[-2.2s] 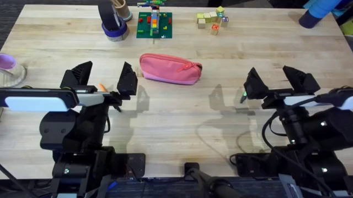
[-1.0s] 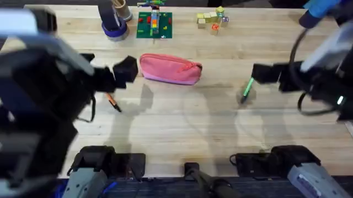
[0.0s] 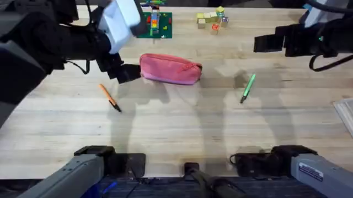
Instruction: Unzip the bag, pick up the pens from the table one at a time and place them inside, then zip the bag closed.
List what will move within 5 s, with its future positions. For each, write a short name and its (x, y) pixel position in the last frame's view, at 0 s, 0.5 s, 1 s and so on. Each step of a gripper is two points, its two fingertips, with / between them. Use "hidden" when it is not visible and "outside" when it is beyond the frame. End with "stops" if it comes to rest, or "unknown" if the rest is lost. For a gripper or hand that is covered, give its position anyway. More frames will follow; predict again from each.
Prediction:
robot's left gripper: (128, 35)/(140, 64) (138, 38)/(142, 68) (138, 36)/(143, 63) (143, 44)/(148, 65) (145, 47)/(150, 69) (149, 59)/(149, 59) stops
robot's right gripper: (260, 44)/(291, 42) (260, 45)/(291, 42) (259, 45)/(290, 42) (259, 45)/(290, 42) (259, 45)/(290, 42) (259, 45)/(290, 42) (245, 43)/(271, 46) (202, 46)/(229, 52) (191, 45)/(219, 50) (185, 53)/(211, 63) (177, 57)/(200, 67)

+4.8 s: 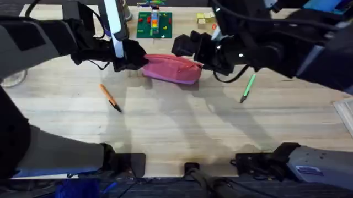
pink zippered pencil bag: (171, 69) (170, 69) (170, 68) (170, 68) (171, 66) (174, 63) (176, 63) (169, 62) stops
robot's right gripper: (180, 54)/(204, 64) (176, 58)/(198, 68) (186, 63)/(192, 66) (188, 64)/(191, 65) (193, 60)/(193, 60) (197, 51)/(197, 51) (201, 47)/(201, 47) (177, 45)/(177, 45) (153, 45)/(153, 45) (141, 51)/(141, 51) (130, 51)/(147, 54)

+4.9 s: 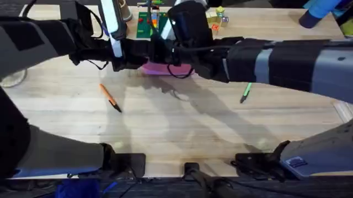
robot's left gripper: (148, 57)/(148, 57) (149, 57)/(149, 57) (148, 53)/(150, 60) (146, 44)/(152, 68) (134, 42)/(143, 71) (125, 51)/(136, 80) stops
robot's right gripper: (134, 50)/(141, 51) (149, 55)/(172, 56) (179, 39)/(207, 35) (177, 42)/(205, 27) (164, 38)/(181, 23) (180, 29)/(180, 29) (172, 51)/(172, 51) (169, 52)/(169, 52) (169, 59)/(169, 58) (170, 72)/(171, 50) (177, 67)/(177, 41)

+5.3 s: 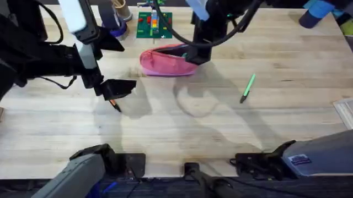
green pen: (248, 89) (248, 89) (248, 89) (248, 89) (248, 89) (248, 89) (248, 89) (248, 89) (248, 89) (249, 87) (240, 71)
robot's right gripper: (186, 53)/(191, 23) (214, 26)/outside (261, 21)/(296, 5) (268, 42)/(299, 49) (269, 47)/(298, 58) (253, 60)/(279, 70) (243, 73)/(265, 83) (242, 79)/(264, 88) (252, 81)/(258, 84) (256, 82)/(256, 82) (246, 59)/(246, 59)

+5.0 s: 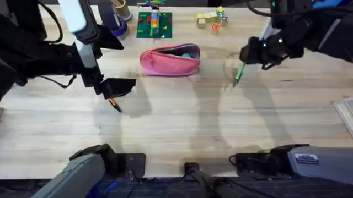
green pen: (240, 71) (223, 53) (206, 46) hidden hidden hidden hidden hidden hidden hidden hidden
robot's left gripper: (124, 49)/(135, 78) (124, 49)/(135, 78) (124, 49)/(135, 78) (124, 49)/(135, 78) (124, 48)/(135, 77) (124, 48)/(135, 77) (124, 48)/(135, 77) (124, 48)/(135, 77) (112, 43)/(128, 75) (78, 63)/(111, 66) (81, 69)/(112, 65)
robot's right gripper: (246, 59)/(246, 59) (225, 38)/(225, 38) (200, 35)/(200, 35) (182, 41)/(182, 41) (173, 52)/(173, 52) (167, 50)/(167, 50) (165, 55)/(165, 55) (166, 66)/(162, 40) (162, 58)/(166, 30) (165, 36)/(180, 9) (191, 26)/(213, 8)

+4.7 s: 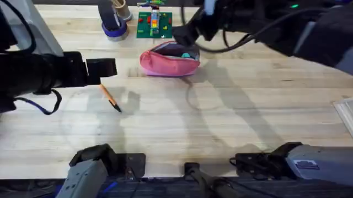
orange pen: (110, 98) (110, 98) (110, 98) (110, 98) (110, 98) (110, 98) (109, 99) (107, 92) (116, 59) (153, 25) (175, 26)
robot's left gripper: (73, 69)/(107, 66) (85, 77)/(115, 69) (93, 90)/(118, 79) (94, 95)/(118, 84) (96, 100)/(120, 90) (96, 100)/(120, 90) (108, 94)/(108, 94) (108, 92)/(108, 92) (113, 52)/(114, 52) (154, 16)/(154, 16) (187, 19)/(187, 19)
robot's right gripper: (173, 25)/(193, 2) (193, 25)/(215, 7) (197, 23)/(220, 6) (199, 22)/(221, 6) (201, 21)/(225, 5) (201, 20)/(225, 4) (201, 20)/(225, 4) (209, 14)/outside (221, 35)/(248, 16) (221, 49)/(246, 31) (221, 49)/(246, 31)

